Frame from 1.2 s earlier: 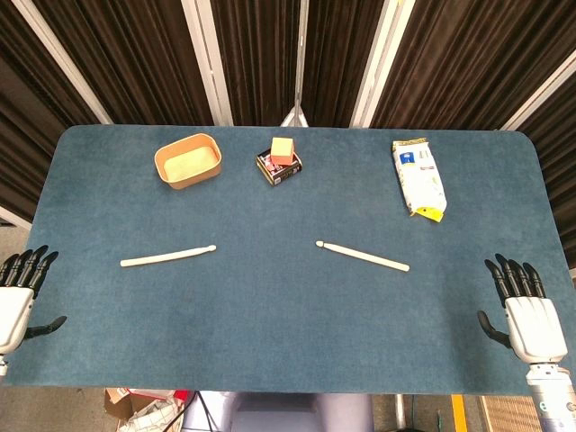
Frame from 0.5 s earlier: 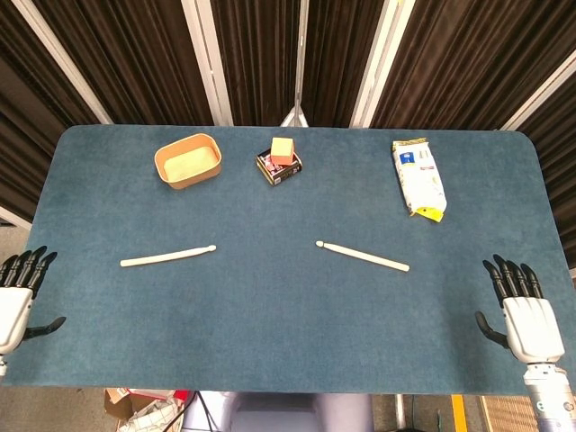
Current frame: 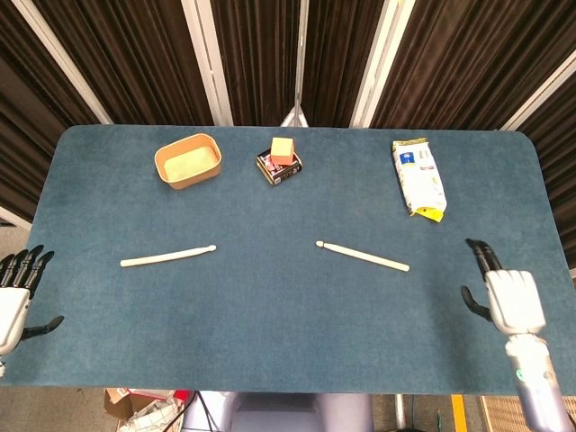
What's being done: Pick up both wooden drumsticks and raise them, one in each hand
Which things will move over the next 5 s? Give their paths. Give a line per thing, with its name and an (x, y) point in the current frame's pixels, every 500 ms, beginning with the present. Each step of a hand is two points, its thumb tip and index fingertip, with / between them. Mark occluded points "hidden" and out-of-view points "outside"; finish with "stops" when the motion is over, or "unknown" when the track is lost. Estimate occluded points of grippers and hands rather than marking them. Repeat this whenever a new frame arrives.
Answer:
wooden drumstick: (364, 256) (364, 256) (364, 256) (364, 256) (364, 256) (364, 258) (364, 258) (369, 246) (380, 240) (384, 240) (386, 241)
left hand: (63, 317)/(53, 252) (64, 316)/(56, 251) (65, 315)/(57, 250) (66, 314)/(57, 249) (67, 314)/(57, 249) (67, 314)/(57, 249) (67, 314)/(57, 249) (69, 310)/(60, 245) (88, 285)/(86, 235) (129, 261)/(134, 233) (156, 266)/(160, 244)
right hand: (464, 287)/(467, 239) (417, 266)/(416, 245) (387, 275)/(386, 256) (382, 272)/(379, 251) (383, 270)/(379, 250) (384, 271)/(379, 253) (383, 271)/(380, 255) (385, 262)/(386, 249) (393, 257)/(397, 244) (397, 257)/(400, 245) (398, 257)/(402, 245)

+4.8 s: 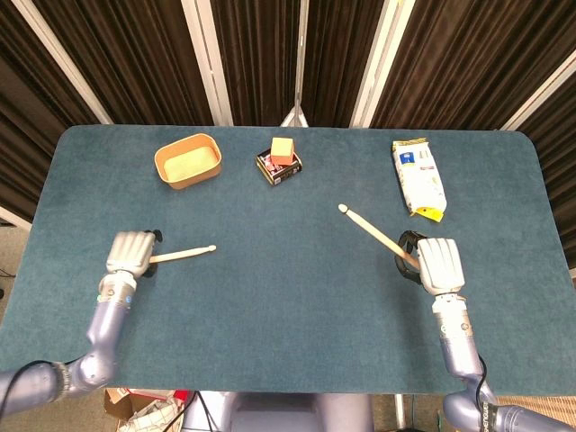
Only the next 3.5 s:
wooden drumstick: (386, 240) (387, 241) (388, 242) (387, 242) (388, 239) (374, 223) (365, 218) (358, 216)
wooden drumstick: (168, 257) (168, 257) (168, 258) (167, 255) (181, 227) (239, 206) (281, 207) (292, 210)
left hand: (154, 266)/(160, 240) (158, 267)/(160, 249) (155, 268)/(157, 252) (157, 267)/(157, 252) (168, 241)/(168, 227) (222, 219)/(222, 203) (261, 218)/(263, 202) (270, 221)/(274, 206)
right hand: (398, 257)/(401, 245) (399, 257)/(402, 246) (400, 258)/(403, 247) (399, 258)/(402, 247) (398, 254)/(401, 243) (385, 240)/(389, 229) (377, 235)/(381, 224) (371, 233)/(375, 221)

